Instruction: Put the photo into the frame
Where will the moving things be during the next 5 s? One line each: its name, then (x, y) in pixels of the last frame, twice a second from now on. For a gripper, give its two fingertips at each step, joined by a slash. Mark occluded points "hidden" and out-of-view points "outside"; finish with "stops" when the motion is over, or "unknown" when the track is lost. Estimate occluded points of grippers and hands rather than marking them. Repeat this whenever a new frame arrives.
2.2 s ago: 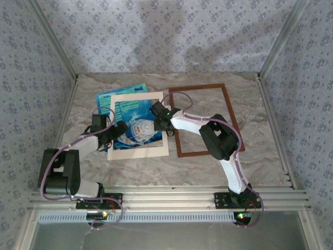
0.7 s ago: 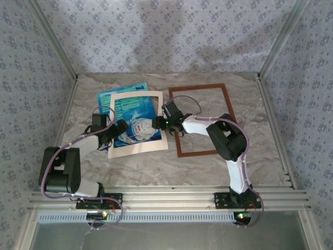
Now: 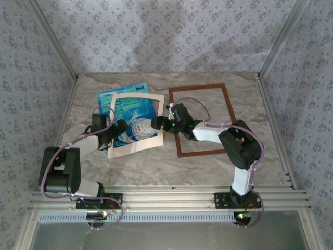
white mat border: (137, 123) (138, 125) (138, 124) (138, 124) (146, 118) (187, 95) (210, 84) (221, 79) (214, 75) (185, 69) (176, 108)
brown wooden picture frame: (204, 119) (204, 119) (204, 119) (204, 119) (204, 119) (204, 119) (204, 119) (203, 119) (200, 119) (197, 120) (197, 120)
robot's left gripper: (113, 137)/(126, 126) (113, 137)/(126, 126) (113, 136)/(126, 126) (114, 136)/(126, 126) (115, 138)/(128, 128) (136, 121)/(152, 119) (163, 127)/(179, 129) (163, 131)/(178, 133) (155, 130)/(169, 132) (140, 124)/(157, 124) (129, 125)/(145, 118)
robot's right gripper: (152, 123)/(162, 126) (153, 126)/(164, 130) (154, 126)/(165, 131) (155, 126)/(164, 131) (161, 125)/(161, 125) (191, 100)/(191, 100) (240, 83)/(240, 83) (242, 82)/(242, 82) (223, 72)/(223, 72) (196, 71)/(196, 71) (197, 109)/(197, 109)

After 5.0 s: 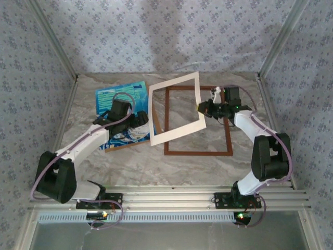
white mat border: (176, 108) (188, 115) (192, 116) (195, 118) (197, 118) (197, 117) (197, 117) (197, 118) stops
robot's left gripper: (129, 125)/(145, 118) (133, 124)/(148, 117) (134, 125)/(149, 117) (135, 125)/(149, 117) (135, 125)/(149, 118) (135, 125)/(149, 118) (135, 124)/(150, 116) (135, 123)/(149, 116) (133, 124)/(147, 116) (130, 128)/(144, 120) (125, 135)/(138, 127)
robot's right gripper: (196, 109)/(196, 109) (211, 121)/(211, 121) (220, 128)/(220, 128) (221, 129)/(221, 129) (221, 124)/(222, 124) (219, 125)/(220, 126) (215, 125)/(220, 126) (211, 126)/(227, 128) (217, 120)/(235, 124) (186, 111)/(202, 113) (154, 118)/(163, 118)

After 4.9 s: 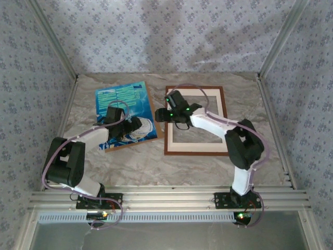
robot's left gripper: (126, 133)/(139, 125) (125, 136)/(138, 127) (125, 136)/(138, 127) (126, 135)/(139, 127) (117, 133)/(130, 123) (119, 137)/(131, 127) (120, 135)/(132, 125) stops
robot's right gripper: (158, 117)/(169, 117) (149, 128)/(157, 129) (149, 129)/(156, 130) (143, 130)/(150, 131) (149, 129)/(156, 129) (148, 129)/(156, 129) (141, 131)/(150, 131) (149, 128)/(160, 127) (150, 128)/(161, 127) (148, 129)/(158, 128) (141, 126)/(152, 127)

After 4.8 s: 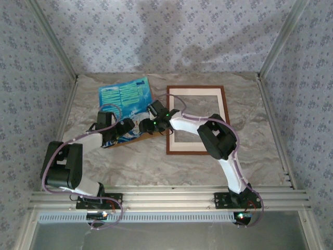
blue photo with white back: (128, 111) (124, 110) (123, 109) (123, 108) (128, 108) (140, 109) (149, 109) (149, 110) (149, 110) (153, 109) (160, 94)
robot's left gripper: (120, 134)/(133, 125) (121, 134)/(133, 125) (121, 134)/(133, 125) (121, 134)/(133, 125) (121, 134)/(133, 125) (124, 128)/(138, 122) (148, 131)/(164, 139) (151, 128)/(164, 137) (157, 130)/(162, 135) (163, 133)/(163, 134) (165, 103)/(165, 103)
robot's right gripper: (142, 129)/(152, 129) (139, 118)/(149, 120) (133, 111)/(144, 114) (132, 108)/(141, 110) (144, 112)/(146, 113) (156, 108)/(156, 108) (167, 112)/(168, 112) (168, 113)/(168, 113) (168, 114)/(168, 114) (174, 104)/(181, 109) (204, 95)/(212, 103)

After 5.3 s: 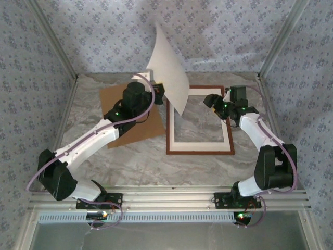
blue photo with white back: (169, 73) (167, 94) (165, 104) (163, 105) (166, 109) (173, 114) (184, 116) (195, 119) stops
robot's left gripper: (162, 85)/(162, 85) (155, 108)/(155, 108) (153, 116)/(153, 116) (150, 120)/(150, 120) (142, 128)/(151, 114) (124, 130)/(134, 116) (122, 132)/(133, 119) (126, 134)/(137, 121) stops
robot's right gripper: (205, 101)/(213, 109) (196, 111)/(205, 118) (182, 119)/(190, 127) (181, 115)/(184, 118) (184, 116)/(185, 116) (196, 122)/(196, 122) (209, 131)/(209, 131) (216, 130)/(216, 130) (215, 127)/(215, 127) (215, 126)/(215, 126) (210, 124)/(222, 128)

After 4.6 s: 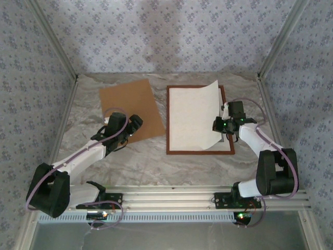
robot's left gripper: (128, 133)/(139, 121) (128, 133)/(139, 120) (122, 132)/(133, 119) (105, 139)/(115, 125) (106, 141)/(116, 127) (106, 141)/(116, 127) (101, 138)/(110, 124) (90, 140)/(100, 125) (97, 139)/(108, 127) (98, 138)/(110, 127) (103, 133)/(115, 122)
robot's right gripper: (215, 126)/(215, 126) (211, 125)/(225, 129) (211, 122)/(228, 126) (186, 111)/(203, 113) (198, 97)/(213, 102) (196, 97)/(210, 103) (187, 91)/(201, 96) (155, 104)/(170, 106) (146, 110)/(162, 111) (144, 113)/(159, 113) (143, 112)/(158, 113)

